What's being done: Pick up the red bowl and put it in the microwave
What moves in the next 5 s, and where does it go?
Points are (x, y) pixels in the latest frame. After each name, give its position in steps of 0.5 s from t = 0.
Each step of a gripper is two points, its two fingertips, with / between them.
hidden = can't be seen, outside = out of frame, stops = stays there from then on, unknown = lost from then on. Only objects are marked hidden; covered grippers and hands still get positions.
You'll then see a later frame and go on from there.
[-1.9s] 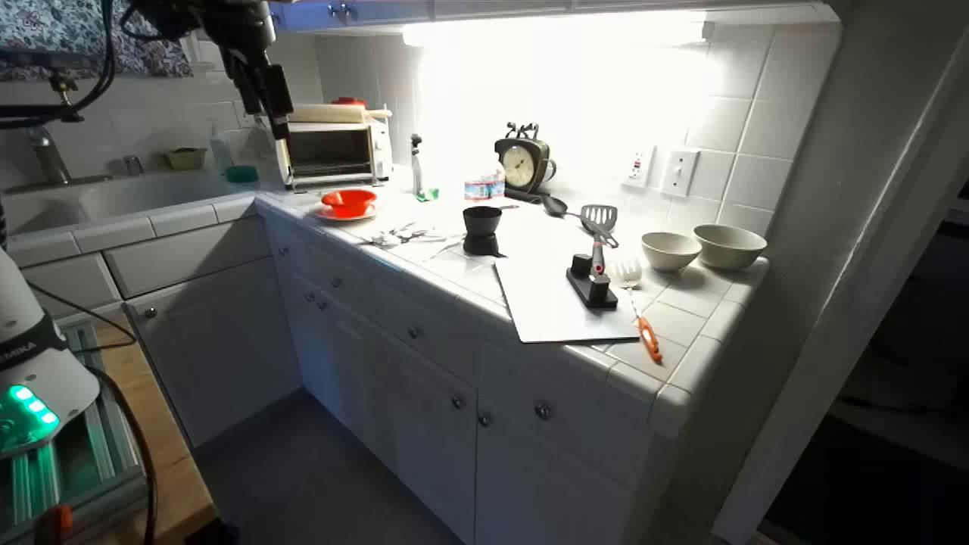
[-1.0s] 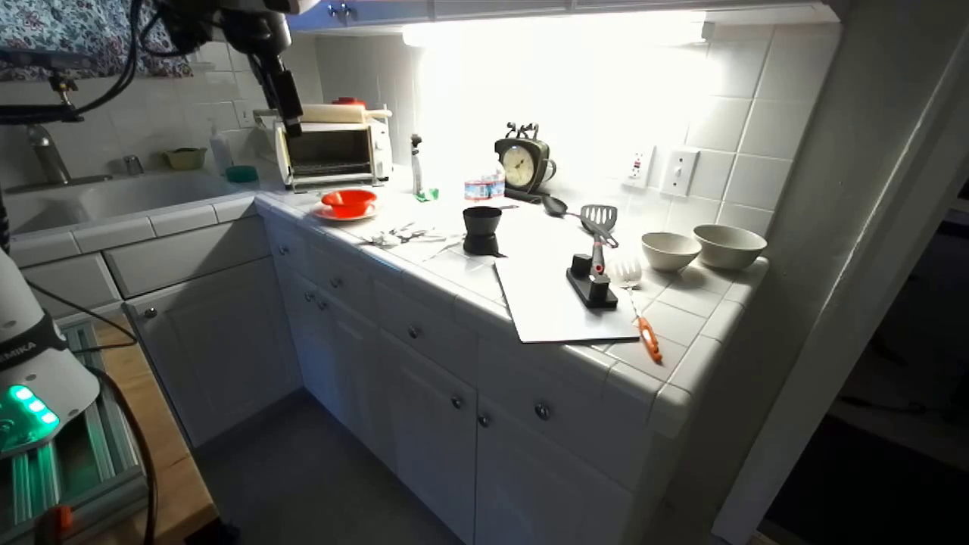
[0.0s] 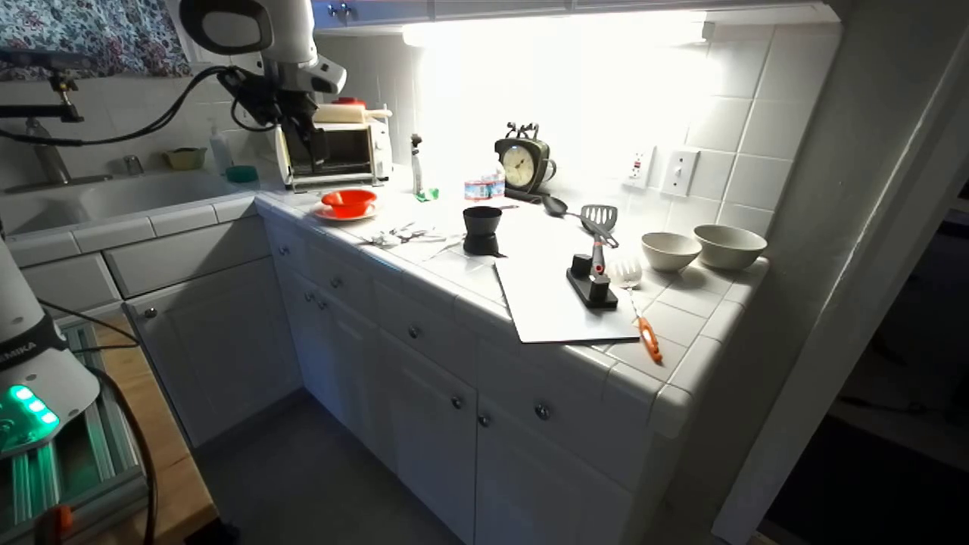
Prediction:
red bowl: (348, 203) (348, 203) (348, 203) (348, 203) (348, 203) (348, 203) (341, 198) (332, 182) (323, 166) (316, 159) (315, 159)
gripper: (317, 171)/(295, 149) (329, 172)/(308, 150) (342, 189)/(320, 167) (350, 198)/(327, 175) (356, 206)/(336, 183) (359, 210)/(338, 190) (357, 208)/(348, 199) (346, 184)/(344, 183) (335, 162)/(334, 161) stops

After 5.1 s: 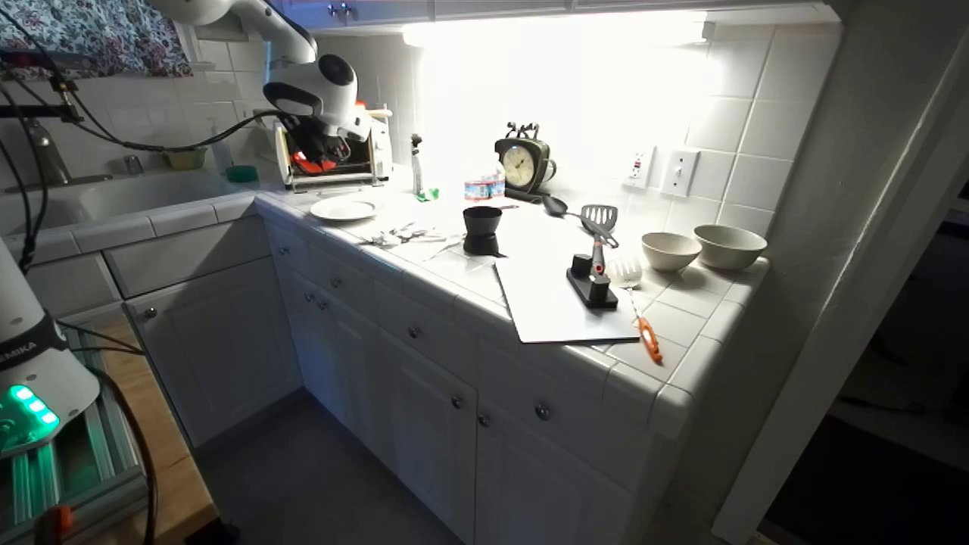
gripper: (328, 160)/(327, 159) (325, 159)/(325, 158) (331, 160)/(331, 158) (333, 162)/(332, 161) (331, 161)/(330, 160) (331, 163)/(330, 161) (331, 162)/(329, 157) (324, 166)/(315, 149) (329, 161)/(316, 136) (330, 155)/(322, 140) (326, 153)/(325, 151)

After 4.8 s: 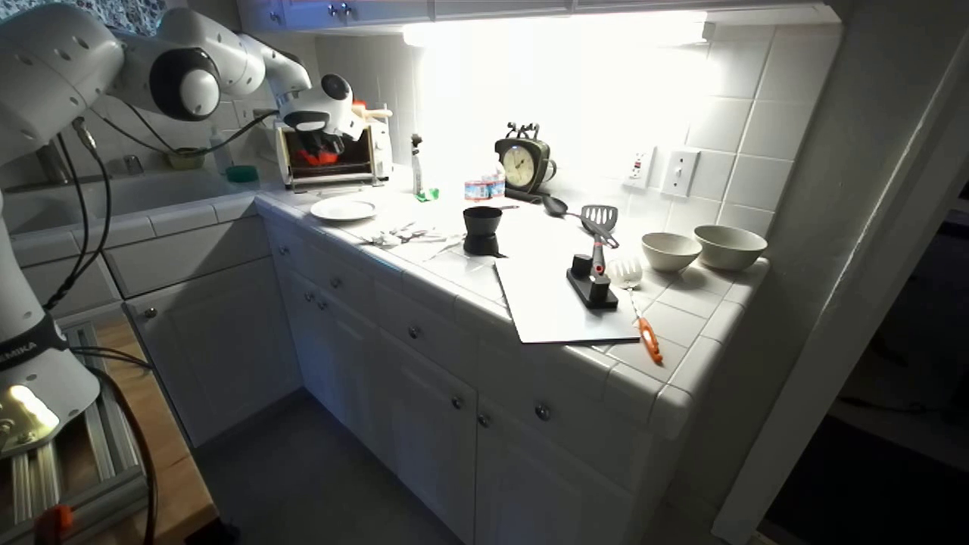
gripper: (329, 150)/(325, 143) (327, 155)/(326, 154) (334, 157)/(327, 144) (338, 160)/(327, 138) (334, 163)/(330, 154) (327, 165)/(327, 164) (327, 167)/(327, 166) (329, 163)/(329, 163) (328, 159)/(328, 159) (332, 155)/(329, 151) (336, 149)/(326, 134)

